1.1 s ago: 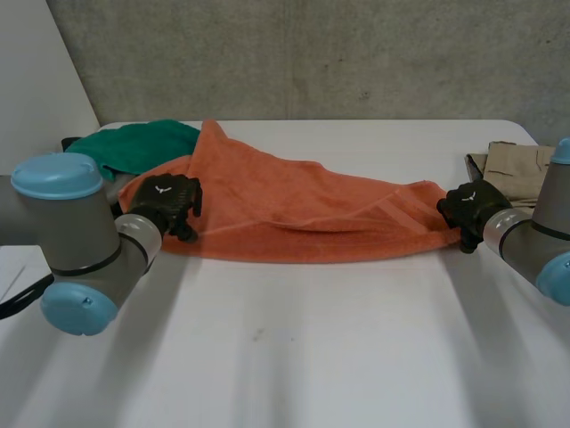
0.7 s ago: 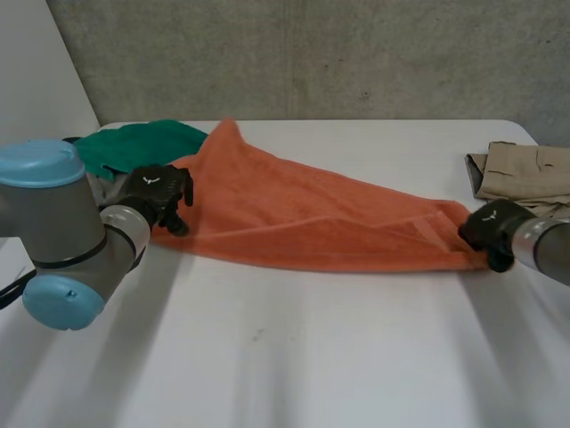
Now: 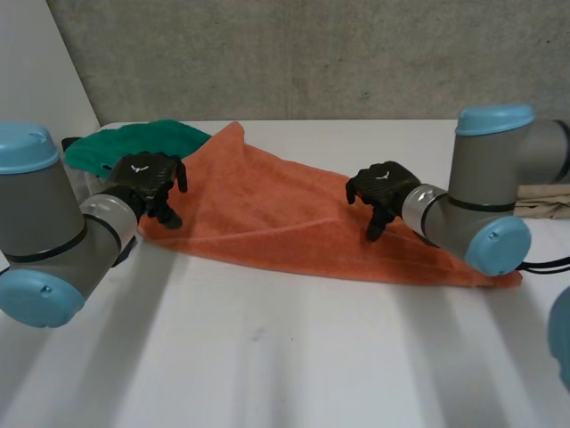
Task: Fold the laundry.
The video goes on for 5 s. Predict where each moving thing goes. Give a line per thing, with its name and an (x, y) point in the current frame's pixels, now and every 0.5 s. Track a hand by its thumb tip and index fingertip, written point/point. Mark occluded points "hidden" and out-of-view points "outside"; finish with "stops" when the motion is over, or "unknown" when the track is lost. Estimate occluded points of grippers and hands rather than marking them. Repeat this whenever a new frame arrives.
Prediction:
orange towel: (307, 218) (313, 212) (321, 222) (317, 245) (306, 249) (291, 203) (272, 117) (321, 220) (331, 220) (339, 239) (333, 117)
left robot hand: (176, 225)/(183, 190) (175, 237)/(188, 187) (173, 237)/(187, 193) (164, 218)/(173, 198) (151, 202)/(155, 186) (140, 157)/(143, 141) (140, 105)/(144, 86) (168, 272)/(178, 257) (144, 264)/(151, 247) (116, 208)/(123, 193) outside
right robot hand: (371, 237)/(351, 202) (369, 215)/(360, 204) (390, 185)/(381, 175) (404, 211)/(383, 185) (386, 273)/(354, 231) (391, 207)/(379, 185) (473, 88)/(465, 66) (482, 239)/(470, 213) (527, 210)/(516, 184) (561, 175)/(549, 155) outside

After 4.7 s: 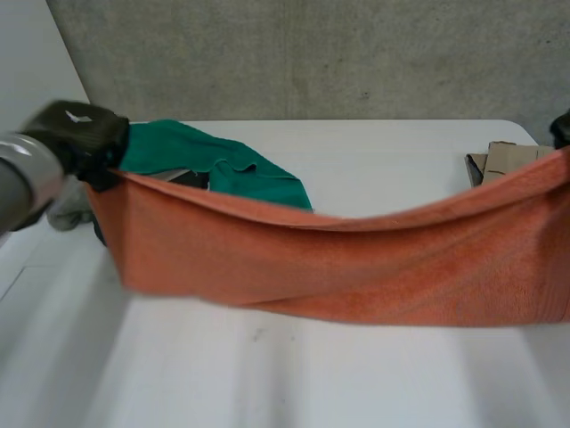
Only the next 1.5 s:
orange towel: (343, 255) (325, 9) (335, 160) (343, 280)
left robot hand: (110, 182)/(116, 168) outside outside (101, 335)/(118, 318)
right robot hand: (568, 162)/(558, 146) outside outside (567, 293)/(552, 276)

